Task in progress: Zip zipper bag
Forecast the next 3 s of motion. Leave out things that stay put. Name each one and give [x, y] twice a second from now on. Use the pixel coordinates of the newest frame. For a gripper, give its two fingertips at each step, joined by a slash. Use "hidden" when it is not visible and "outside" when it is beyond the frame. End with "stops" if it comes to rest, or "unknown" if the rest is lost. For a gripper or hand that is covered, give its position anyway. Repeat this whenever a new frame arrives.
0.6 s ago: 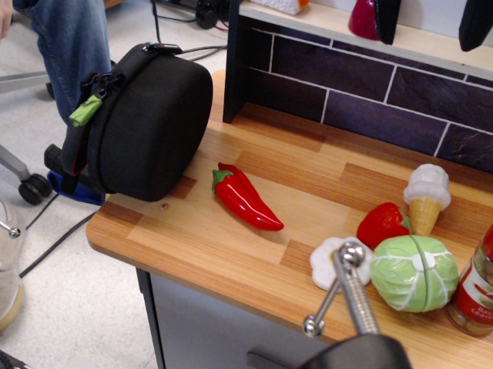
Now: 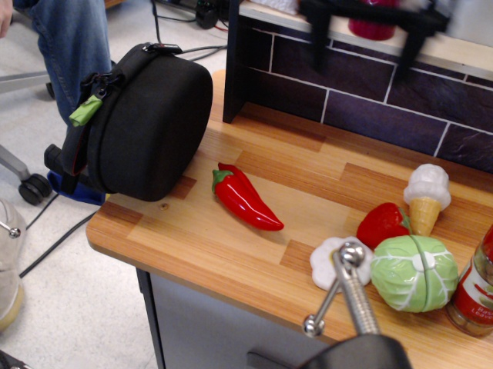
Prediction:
black robot gripper: [317, 69]/[401, 81] [199, 71]/[267, 94] [82, 74]/[134, 106] [46, 86]/[89, 121] [60, 105]/[95, 131] [70, 121]/[88, 133] [74, 124]/[86, 131]

